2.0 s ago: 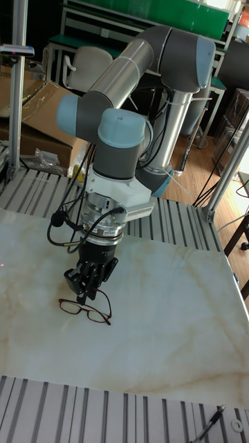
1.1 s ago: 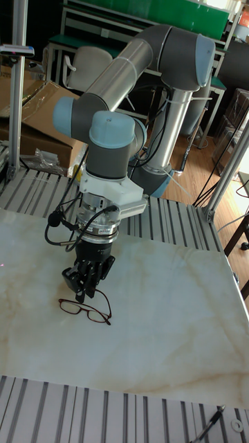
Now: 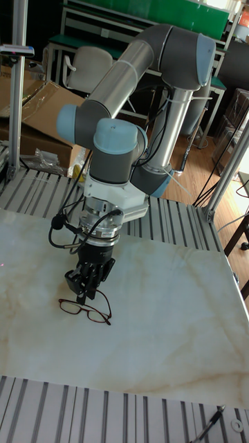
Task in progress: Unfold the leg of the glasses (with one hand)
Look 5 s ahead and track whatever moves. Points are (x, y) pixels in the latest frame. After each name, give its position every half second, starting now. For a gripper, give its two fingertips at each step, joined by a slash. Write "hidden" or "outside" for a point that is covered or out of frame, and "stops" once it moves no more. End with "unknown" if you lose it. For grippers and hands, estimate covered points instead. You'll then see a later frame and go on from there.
dark red framed glasses: (88, 309) (88, 309) (88, 309) (88, 309) (88, 309) (88, 309) (88, 309) (88, 309) (88, 309) (88, 308) (86, 300)
black two-finger gripper: (81, 303)/(91, 298) (81, 302)/(91, 297) (81, 301)/(92, 296) (80, 302)/(91, 297) (81, 303)/(91, 298) (82, 305)/(92, 299) (83, 307)/(93, 301) (84, 309)/(94, 303) (84, 312)/(94, 306) (85, 311)/(94, 306) (87, 300)/(93, 296)

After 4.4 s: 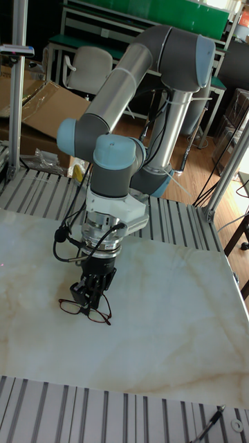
dark red framed glasses: (88, 309) (86, 302) (84, 294) (83, 286) (86, 279) (89, 272) (92, 270) (95, 273) (103, 277) (110, 280) (118, 284)
black two-finger gripper: (85, 313)/(94, 308) (86, 302)/(93, 298) (88, 291)/(92, 288) (90, 281)/(92, 279) (94, 273)/(96, 272) (98, 266)/(100, 264) (102, 263)/(104, 261) (105, 266)/(107, 265) (113, 269)/(115, 268) (120, 272)/(123, 271) (128, 276)/(130, 274)

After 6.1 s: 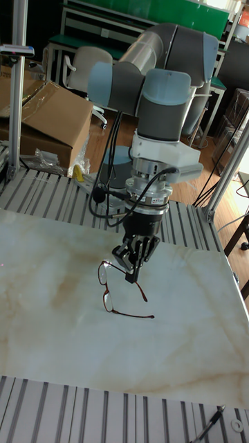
dark red framed glasses: (120, 290) (116, 292) (113, 294) (111, 296) (111, 297) (113, 299) (115, 300) (110, 301) (101, 300) (106, 301) (110, 301)
black two-finger gripper: (130, 281)/(133, 280) (126, 282)/(128, 281) (122, 284)/(125, 282) (120, 286)/(123, 284) (120, 287)/(122, 286) (123, 288)/(125, 286) (124, 289)/(127, 288) (123, 292)/(127, 289) (120, 294)/(128, 290) (118, 291)/(126, 287) (116, 287)/(123, 284)

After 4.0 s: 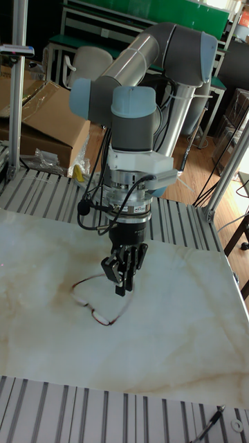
dark red framed glasses: (101, 300) (106, 301) (110, 301) (114, 302) stops
black two-finger gripper: (120, 294)/(128, 290) (118, 291)/(126, 287) (116, 287)/(123, 284) (114, 284)/(120, 281) (112, 281)/(116, 279) (110, 278)/(113, 277) (108, 279)/(111, 277) (107, 283)/(110, 282) (107, 287)/(109, 286) (108, 291)/(110, 290) (109, 295)/(112, 294)

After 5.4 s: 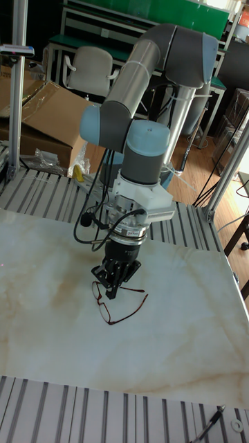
black two-finger gripper: (110, 298)/(112, 297) (109, 298)/(112, 297) (109, 301)/(111, 300) (109, 308)/(112, 306) (109, 307)/(111, 305) (108, 305)/(111, 304) (108, 306)/(111, 305) (109, 309)/(112, 307) (108, 309)/(111, 308) (107, 309)/(110, 308) (106, 309)/(109, 308)

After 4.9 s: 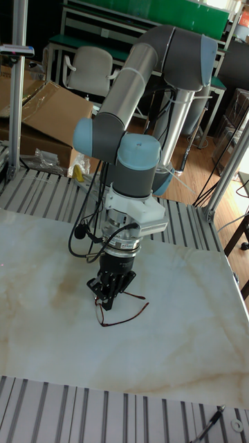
dark red framed glasses: (114, 305) (114, 305) (112, 304) (108, 303) (102, 300) (96, 297) (91, 295) (89, 295) (86, 294) stops
black two-finger gripper: (106, 309)/(109, 308) (106, 310)/(109, 309) (102, 310)/(105, 309) (95, 309)/(98, 308) (91, 306)/(93, 305) (87, 303)/(90, 302) (84, 297)/(86, 295) (80, 284)/(83, 283) (77, 271)/(80, 270) (78, 261)/(81, 260) (84, 257)/(87, 256)

